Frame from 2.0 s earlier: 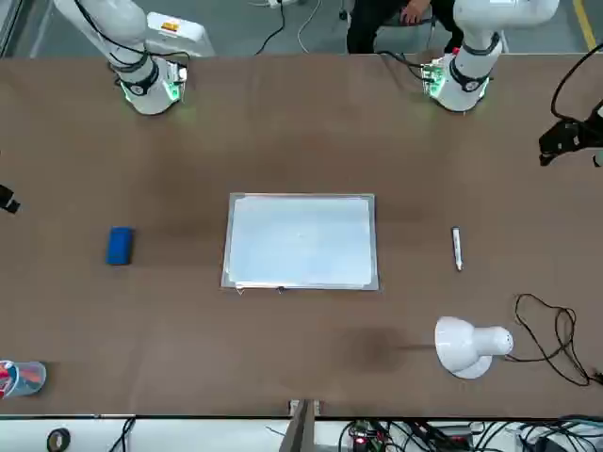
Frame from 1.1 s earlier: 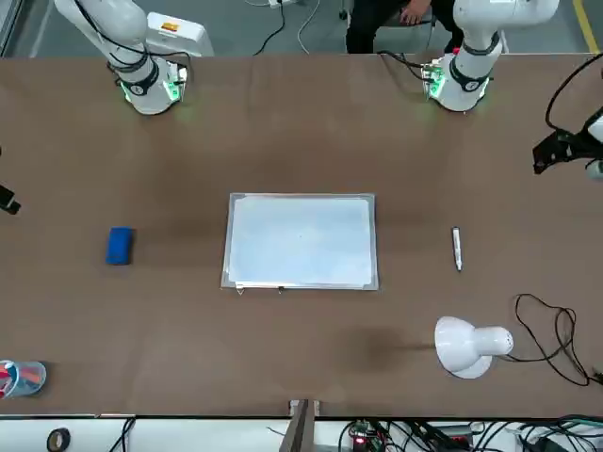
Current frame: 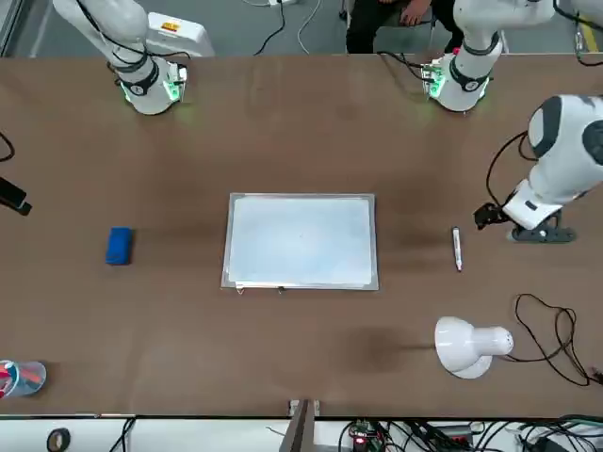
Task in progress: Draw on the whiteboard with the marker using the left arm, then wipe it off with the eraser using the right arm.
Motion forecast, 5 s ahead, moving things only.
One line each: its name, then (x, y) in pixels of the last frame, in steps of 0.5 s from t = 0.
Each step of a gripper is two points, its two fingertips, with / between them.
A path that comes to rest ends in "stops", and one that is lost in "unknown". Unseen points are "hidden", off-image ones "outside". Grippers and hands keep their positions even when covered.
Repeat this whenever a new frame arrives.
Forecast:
white marker: (457, 249) (457, 249) (457, 249) (457, 249) (457, 249) (457, 249) (458, 249) (454, 251) (432, 249) (386, 236) (332, 220)
left gripper: (26, 216)/(32, 206) (29, 217)/(34, 207) (25, 218)/(31, 209) (29, 216)/(34, 207) (35, 213)/(39, 204) (38, 211)/(42, 202) stops
right gripper: (480, 229)/(475, 215) (462, 235)/(458, 222) (449, 240)/(446, 227) (446, 243)/(443, 230) (445, 245)/(442, 231) (448, 245)/(445, 230) (452, 244)/(448, 231) (449, 245)/(444, 233) (426, 243)/(423, 234) (383, 234)/(380, 227) (328, 220)/(325, 212)

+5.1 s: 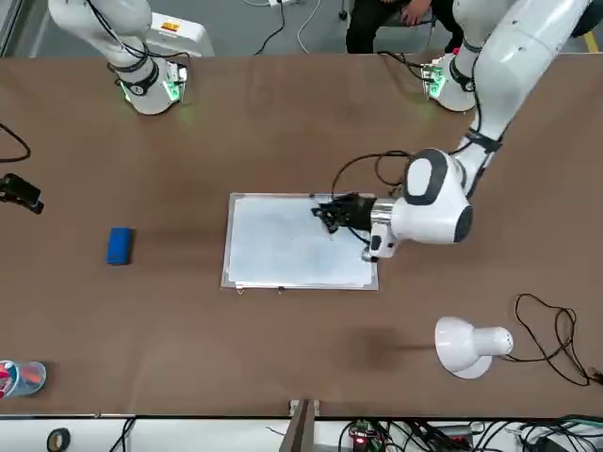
white marker: (321, 217) (291, 224) (283, 227) (281, 230) (281, 230) (282, 230) (284, 231) (286, 233) (288, 235) (292, 235) (298, 234)
right gripper: (318, 217)/(314, 209) (288, 220)/(287, 212) (280, 224)/(280, 217) (277, 229)/(277, 221) (277, 230)/(278, 222) (278, 231)/(279, 223) (280, 232)/(281, 225) (283, 233)/(284, 226) (285, 234)/(286, 227) (290, 234)/(291, 227) (295, 234)/(296, 227)

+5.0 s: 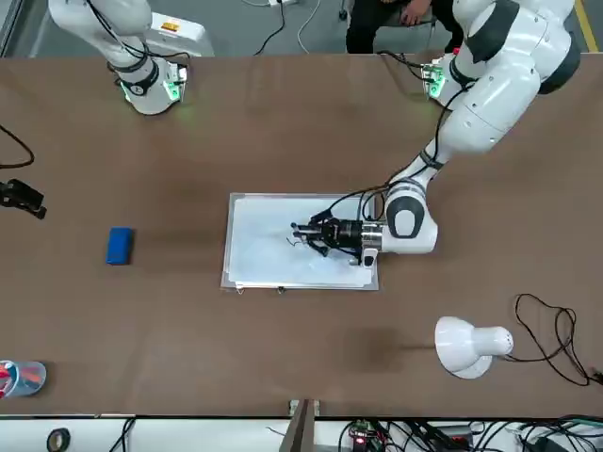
white marker: (298, 234) (299, 236) (301, 241) (312, 244) (355, 242) (398, 241) (440, 247) (469, 253) stops
left gripper: (42, 218)/(47, 209) (43, 218)/(47, 209) (49, 218)/(51, 204) (56, 217)/(57, 198) (70, 216)/(71, 197) (83, 216)/(85, 196) (89, 228)/(91, 208) (97, 237)/(99, 219) (108, 239)/(111, 222) (114, 234)/(116, 218) (116, 238)/(118, 222)
right gripper: (295, 234)/(296, 227) (295, 237)/(296, 229) (296, 241)/(297, 234) (305, 244)/(307, 236) (345, 239)/(346, 231) (386, 234)/(386, 226) (428, 236)/(428, 227) (460, 240)/(460, 232) (463, 240)/(462, 231) (458, 239)/(457, 230) (458, 241)/(457, 230)

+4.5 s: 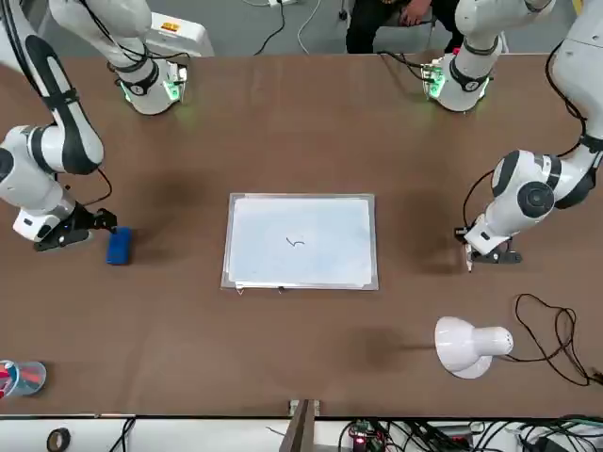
left gripper: (114, 234)/(116, 218) (116, 238)/(118, 222) (119, 241)/(121, 226) (121, 245)/(123, 230) (124, 249)/(126, 233) (127, 249)/(129, 235) stops
right gripper: (458, 239)/(457, 230) (458, 241)/(457, 230) (458, 242)/(457, 231) (456, 244)/(455, 232) (459, 253)/(458, 239) (480, 255)/(478, 238) (508, 237)/(505, 217) (536, 218)/(531, 195) (546, 194)/(542, 169) (542, 177)/(538, 151) (539, 171)/(535, 145)

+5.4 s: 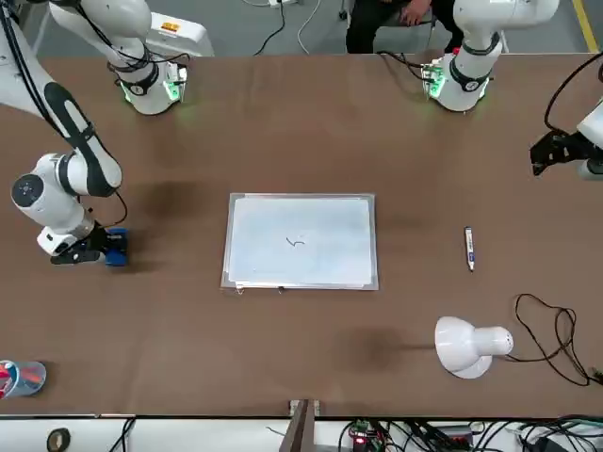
blue eraser: (117, 247) (152, 245) (187, 243) (217, 241) (238, 237) (259, 234) (272, 233) (271, 236) (276, 237) (287, 236) (299, 234)
left gripper: (125, 253)/(127, 239) (160, 252)/(162, 238) (195, 251)/(197, 236) (224, 249)/(228, 233) (246, 244)/(250, 228) (267, 240)/(272, 223) (279, 239)/(285, 222) (279, 242)/(286, 225) (284, 243)/(291, 226) (296, 241)/(303, 224) (309, 237)/(315, 220)
right gripper: (535, 175)/(531, 151) (529, 177)/(525, 153) (522, 179)/(518, 156) (519, 181)/(515, 158) (521, 183)/(517, 159) (523, 185)/(519, 161) stops

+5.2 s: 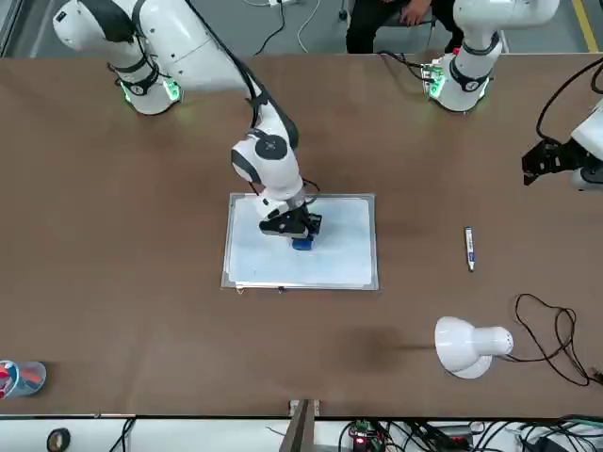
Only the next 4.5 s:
blue eraser: (303, 233) (305, 233) (293, 238) (281, 237) (269, 239) (265, 242) (266, 243) (275, 242) (293, 235) (309, 228)
left gripper: (314, 235)/(320, 218) (316, 235)/(322, 219) (301, 243)/(309, 227) (290, 242)/(298, 225) (281, 243)/(288, 227) (278, 246)/(285, 229) (279, 247)/(286, 231) (288, 245)/(295, 230) (307, 238)/(313, 222) (323, 230)/(330, 214)
right gripper: (527, 185)/(523, 160) (529, 184)/(527, 158) (532, 184)/(528, 159) (533, 185)/(530, 159) (539, 185)/(536, 159) stops

